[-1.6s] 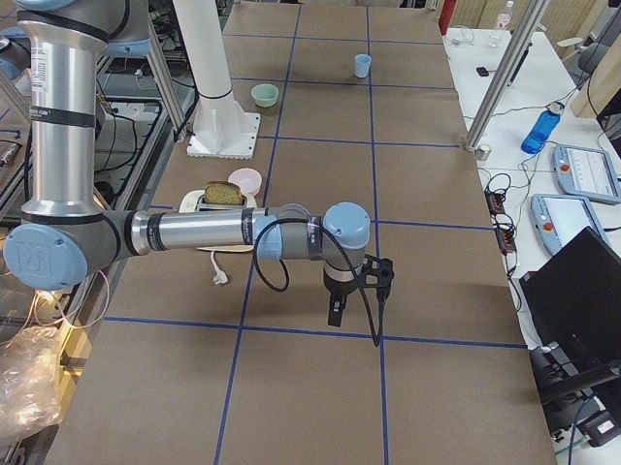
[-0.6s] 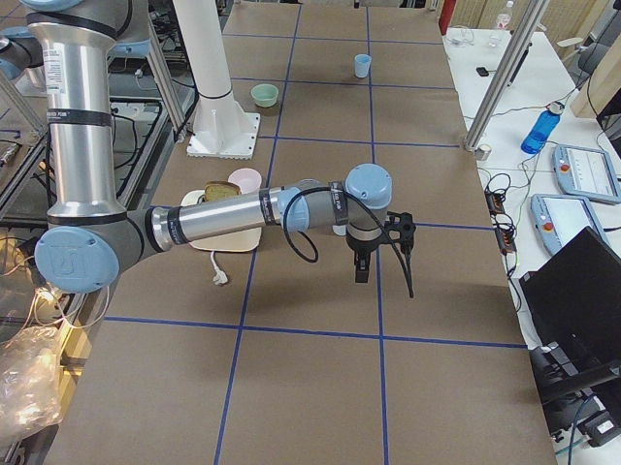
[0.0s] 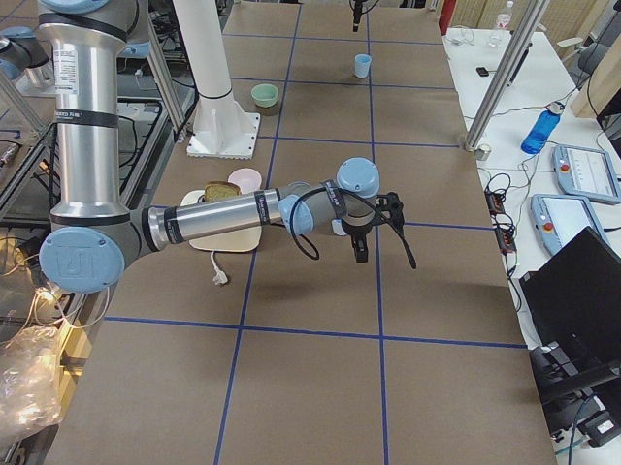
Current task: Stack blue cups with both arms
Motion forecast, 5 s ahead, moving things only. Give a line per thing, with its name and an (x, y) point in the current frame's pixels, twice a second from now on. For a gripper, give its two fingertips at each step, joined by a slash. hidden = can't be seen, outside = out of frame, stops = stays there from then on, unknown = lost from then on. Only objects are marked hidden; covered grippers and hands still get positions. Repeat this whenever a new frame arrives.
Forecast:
light blue cup: (362, 66) (362, 66) (362, 66) (362, 66) (362, 66) (362, 67) (364, 69) (365, 75) (355, 94) (347, 105) (340, 116)
left gripper: (362, 263)/(362, 256) (356, 250)/(356, 243) (349, 238)/(349, 230) (352, 234)/(352, 227) (355, 230)/(355, 223) (355, 229)/(355, 222) (353, 230)/(353, 223) (350, 232)/(350, 225) (346, 236)/(346, 225) (346, 233)/(346, 222) (346, 231)/(346, 220)
right gripper: (355, 32)/(355, 29) (357, 41)/(357, 38) (358, 50)/(358, 47) (360, 55)/(360, 52) (362, 61)/(362, 57) (362, 63)/(362, 59) (364, 64)/(364, 61) (364, 70)/(364, 67) (354, 88)/(354, 85) (346, 99)/(346, 96) (339, 109)/(339, 106)

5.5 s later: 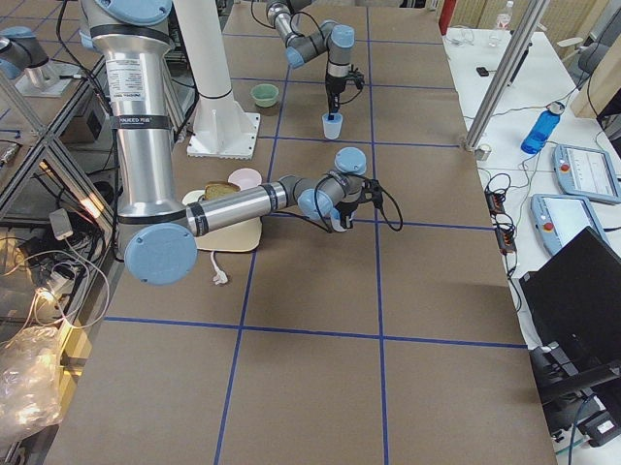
light blue cup: (341, 217) (348, 194) (355, 171) (357, 147) (354, 128) (348, 112) (344, 112) (340, 113) (336, 115) (335, 119) (335, 125)
left gripper: (346, 228)/(345, 218) (354, 203)/(353, 195) (361, 179)/(360, 172) (364, 153)/(362, 147) (360, 133)/(358, 128) (354, 116)/(353, 111) (349, 115)/(348, 110) (344, 117)/(344, 111) stops
right gripper: (331, 120)/(331, 117) (332, 121)/(332, 117) (333, 122)/(333, 117) (335, 116)/(335, 111) (344, 100)/(344, 95) (358, 79)/(358, 75) (362, 74)/(362, 70) (365, 70)/(365, 66) (368, 67)/(368, 63) stops

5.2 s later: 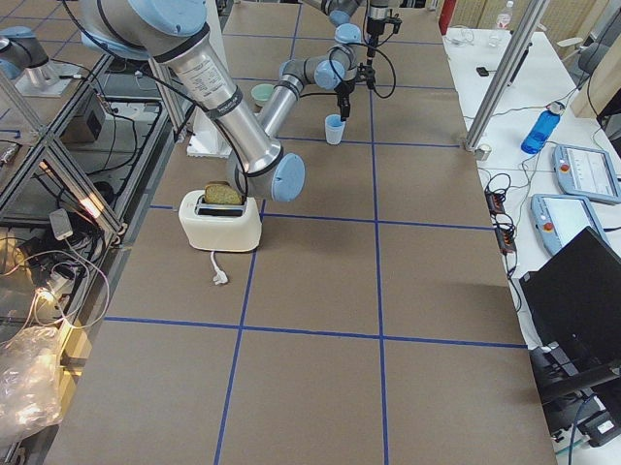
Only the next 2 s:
left gripper: (343, 121)/(344, 115) (362, 160)/(362, 154) (380, 198)/(380, 192) (398, 237)/(398, 231) (370, 291)/(372, 284)
right gripper: (370, 65)/(370, 61) (370, 50)/(370, 46) (371, 34)/(371, 31) (372, 19)/(372, 16) outside

